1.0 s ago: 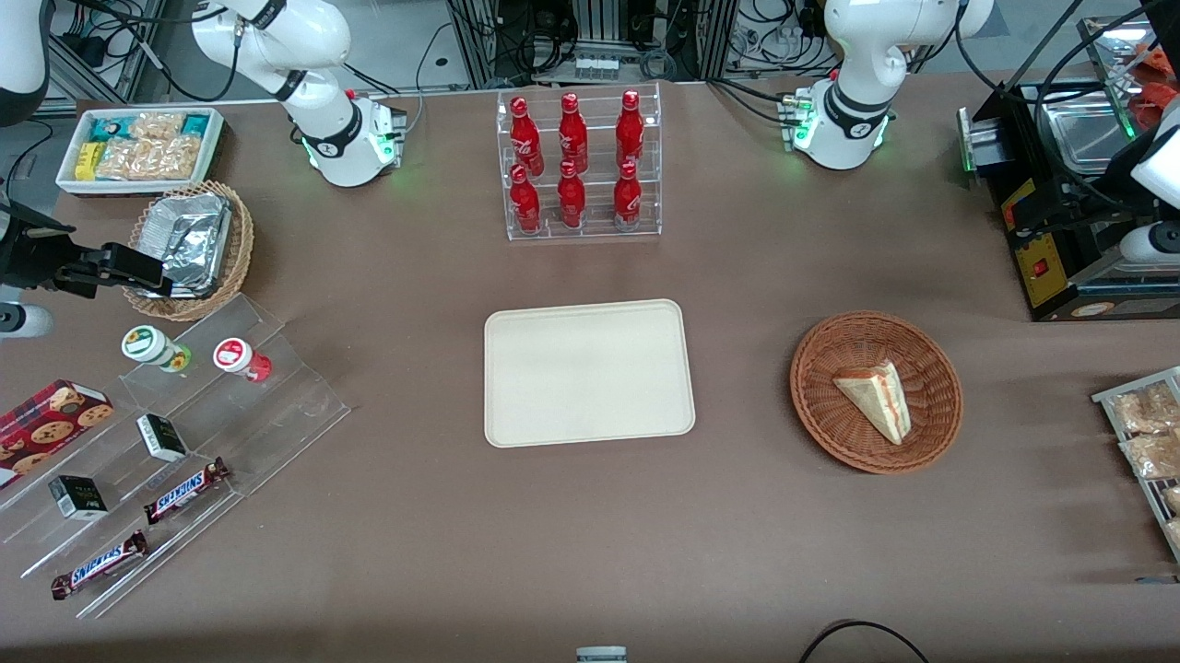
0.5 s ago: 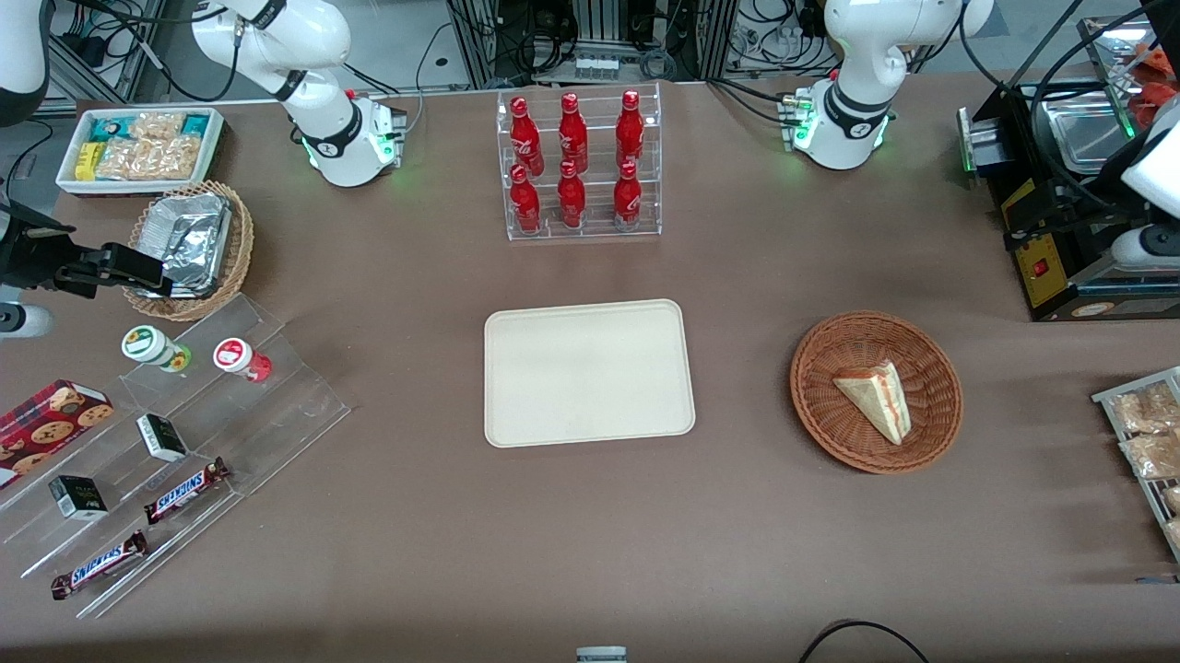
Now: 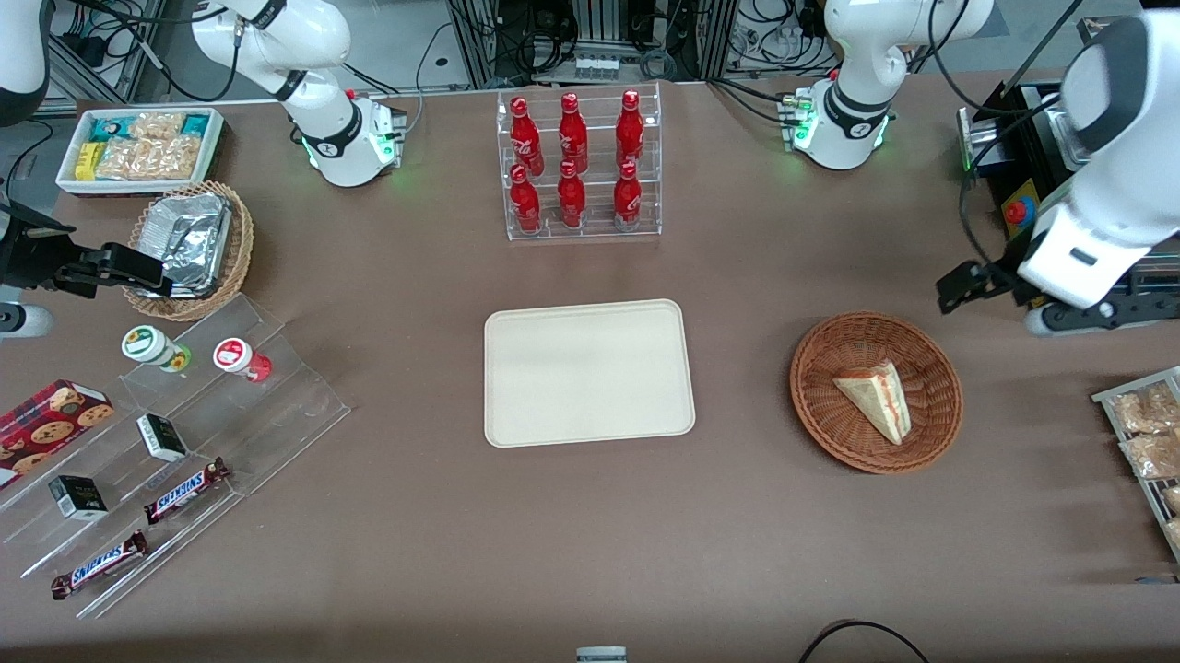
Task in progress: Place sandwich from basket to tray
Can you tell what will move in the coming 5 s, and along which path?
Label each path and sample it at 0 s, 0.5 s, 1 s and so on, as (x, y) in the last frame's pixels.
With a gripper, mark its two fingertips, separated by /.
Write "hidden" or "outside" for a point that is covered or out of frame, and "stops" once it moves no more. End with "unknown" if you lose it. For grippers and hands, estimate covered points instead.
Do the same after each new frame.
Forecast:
triangular sandwich: (878, 398) (878, 398) (878, 398) (878, 398) (878, 398) (878, 398) (868, 382) (842, 357) (728, 357) (614, 357) (592, 367)
gripper: (946, 307)/(1014, 299) (904, 350)/(955, 329) (885, 370)/(928, 344) (869, 385)/(908, 360) (863, 393)/(900, 366) (863, 392)/(887, 374) (870, 386)/(881, 379) (831, 331)/(842, 327) (691, 302)/(702, 302) (605, 322)/(614, 322) (587, 340)/(596, 339)

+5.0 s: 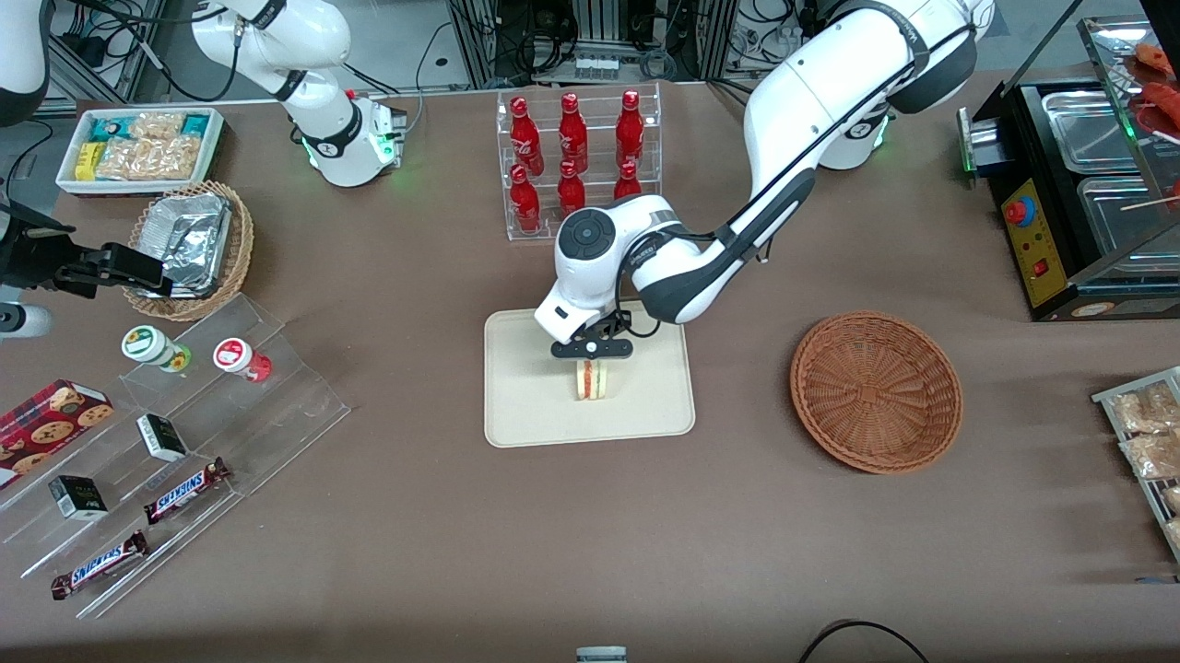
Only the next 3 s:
gripper: (587, 340)/(596, 339) (592, 347)/(602, 346) (568, 353)/(613, 350) (606, 351)/(662, 338) (708, 331)/(772, 312) (792, 320)/(862, 306) (905, 291)/(979, 286)

